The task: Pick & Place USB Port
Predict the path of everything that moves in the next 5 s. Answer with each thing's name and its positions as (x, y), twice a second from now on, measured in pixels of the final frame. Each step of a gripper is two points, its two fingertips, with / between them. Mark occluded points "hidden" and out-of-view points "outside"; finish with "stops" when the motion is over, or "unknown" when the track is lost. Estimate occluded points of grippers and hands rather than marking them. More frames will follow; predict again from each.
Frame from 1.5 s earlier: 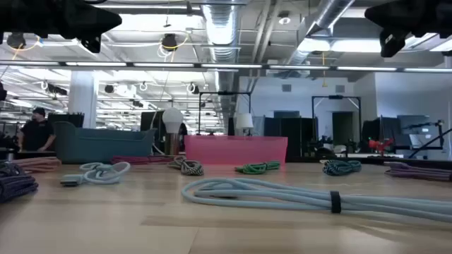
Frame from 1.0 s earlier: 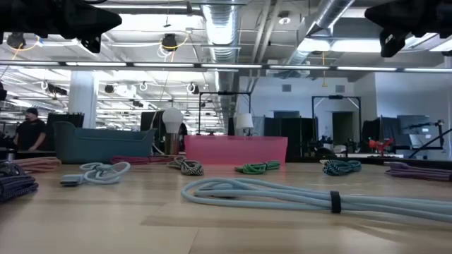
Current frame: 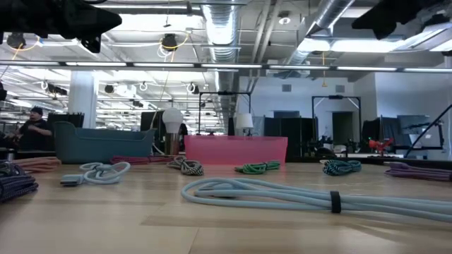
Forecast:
teal braided USB cable: (342, 167) (342, 167) (342, 167) (342, 167) (342, 167) (342, 167) (346, 165) (322, 122) (295, 65) (278, 49) (249, 73)
robot's right gripper: (353, 26)/(353, 26) (347, 51)/(347, 51) (345, 73)/(345, 73) (352, 109)/(343, 107) (349, 142)/(336, 136) (352, 166)/(339, 160) (347, 168)/(344, 166) (320, 122)/(320, 122) (295, 66)/(295, 66) (277, 50)/(277, 50) (250, 74)/(250, 74)

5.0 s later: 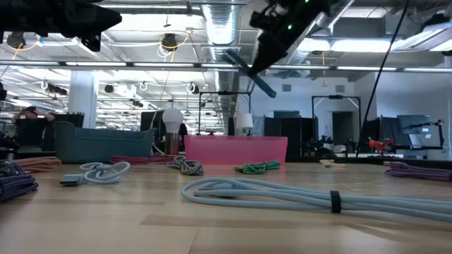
teal braided USB cable: (249, 73) (244, 99) (239, 124) (235, 132) (234, 131) hidden hidden hidden hidden hidden hidden
robot's right gripper: (250, 74)/(250, 74) (241, 102)/(241, 102) (241, 132)/(241, 132) (240, 134)/(240, 134) (237, 132)/(238, 131) (234, 105)/(236, 104) (254, 74)/(255, 74) (265, 77)/(265, 78) (281, 72)/(280, 73) (304, 64)/(303, 67) (317, 54)/(315, 58)

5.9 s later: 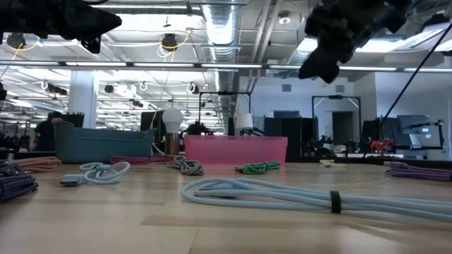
white USB cable: (332, 164) (332, 164) (332, 164) (332, 164) (332, 164) (332, 164) (327, 157) (323, 130) (308, 92) (273, 69) (237, 59)
robot's left gripper: (121, 23)/(120, 22) (121, 23)/(120, 22) (121, 23)/(120, 22) (121, 23)/(120, 22) (121, 24)/(120, 23) (121, 25)/(120, 24) (121, 26)/(120, 25) (121, 26)/(120, 25) (125, 31)/(124, 30) (129, 33)/(127, 26) (144, 44)/(141, 36)
robot's right gripper: (299, 75)/(298, 78) (315, 93)/(319, 95) (323, 97)/(334, 101) (321, 129)/(334, 131) (325, 152)/(336, 152) (322, 168)/(332, 167) (325, 163)/(325, 163) (324, 135)/(324, 135) (308, 91)/(308, 91) (269, 61)/(269, 61) (216, 50)/(216, 50)

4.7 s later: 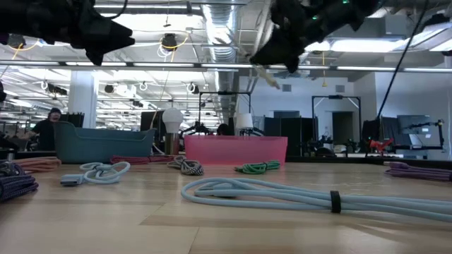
white USB cable: (256, 66) (225, 55) (194, 44) (164, 34) (160, 36) (155, 37) (151, 39) (132, 52) (118, 68) (113, 87) (108, 107)
robot's left gripper: (135, 43)/(133, 36) (146, 42)/(143, 31) (146, 35)/(142, 24) (148, 25)/(144, 13) (156, 33)/(153, 22) (155, 28)/(155, 27) (154, 26)/(154, 25) (140, 41)/(140, 41) (121, 55)/(121, 55) (113, 72)/(114, 72) (113, 104)/(113, 104)
robot's right gripper: (250, 61)/(250, 61) (194, 55)/(194, 55) (167, 43)/(167, 43) (164, 34)/(164, 34) (154, 41)/(154, 41) (153, 41)/(153, 41) (163, 41)/(164, 44) (196, 24)/(196, 25) (233, 24)/(233, 24) (276, 26)/(276, 27) (296, 25)/(296, 25)

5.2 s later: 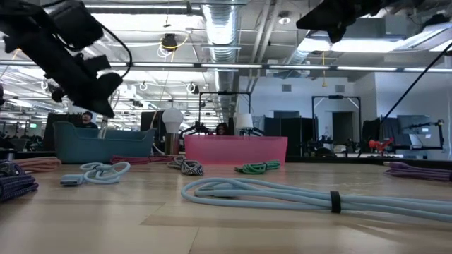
robot's left gripper: (111, 118)/(112, 118) (106, 127)/(110, 128) (119, 122)/(122, 122) (155, 83)/(155, 82) (160, 46)/(160, 46) (156, 53)/(156, 53) (170, 64)/(170, 64) (153, 91)/(153, 91) (149, 122)/(149, 122) (147, 125)/(148, 125) (141, 130)/(146, 129)
robot's right gripper: (297, 23)/(297, 23) (298, 24)/(297, 24) (305, 34)/(305, 34) (319, 12)/(319, 12) (315, 19)/(315, 19) (309, 23)/(309, 23) (312, 20)/(312, 21) (316, 36)/(316, 36) stops

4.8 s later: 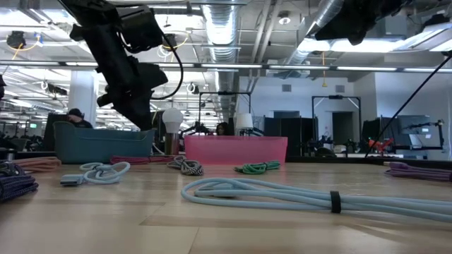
magenta braided USB cable: (142, 160) (142, 160) (141, 160) (141, 160) (141, 160) (141, 160) (141, 160) (142, 160) (147, 152) (173, 109) (194, 74)
robot's left gripper: (144, 128)/(149, 128) (130, 142)/(134, 142) (130, 162)/(133, 163) (142, 138)/(145, 139) (154, 128)/(157, 128) (145, 137)/(150, 137) (132, 159)/(137, 160) (135, 160)/(137, 161) (140, 152)/(140, 152) (158, 93)/(158, 93) (190, 80)/(190, 80)

